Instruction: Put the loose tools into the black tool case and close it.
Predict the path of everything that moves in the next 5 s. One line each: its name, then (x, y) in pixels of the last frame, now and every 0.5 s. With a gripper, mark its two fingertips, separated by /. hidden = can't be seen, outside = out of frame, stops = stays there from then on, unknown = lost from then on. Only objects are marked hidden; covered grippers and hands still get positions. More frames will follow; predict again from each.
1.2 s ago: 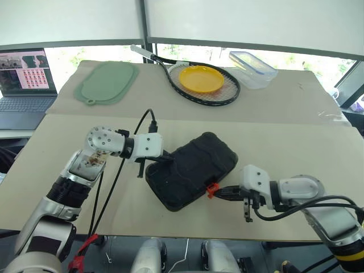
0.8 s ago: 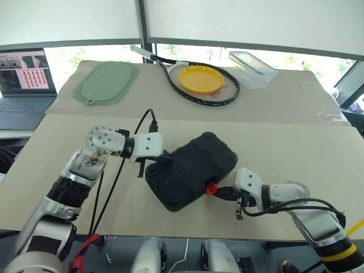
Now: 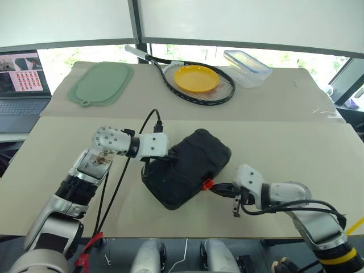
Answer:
left gripper: (178, 159)/(177, 156) (188, 175)/(188, 172) (186, 172)/(187, 169) (185, 172)/(186, 169) (186, 171)/(187, 168) (187, 171)/(188, 168) stops
right gripper: (209, 189)/(210, 187) (213, 201)/(214, 199) (207, 189)/(208, 187) (206, 201)/(214, 189) (206, 199)/(215, 187) (206, 193)/(213, 187) (201, 194)/(215, 181) (198, 192)/(213, 179) (204, 189)/(212, 181) (207, 189)/(215, 181) (208, 191)/(214, 185)

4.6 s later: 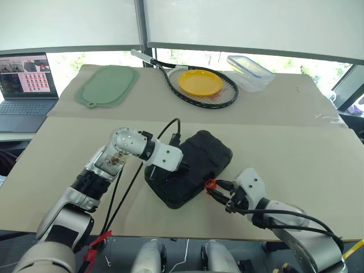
left gripper: (189, 169)/(189, 166) (189, 169)/(190, 166) (189, 169)/(190, 166) (190, 168)/(190, 166) (190, 168)/(191, 165) (191, 168)/(192, 165) (191, 168)/(192, 165) (191, 167)/(192, 164) (191, 166)/(192, 163) (188, 164)/(188, 159) (181, 164)/(180, 151)
right gripper: (207, 189)/(215, 181) (208, 192)/(213, 186) (209, 194)/(212, 190) (208, 192)/(210, 190) (210, 187)/(212, 185) (212, 183)/(214, 181) (215, 187)/(217, 184) (220, 190)/(221, 188) (211, 185)/(212, 183) (211, 184)/(214, 179) (219, 182)/(224, 171)

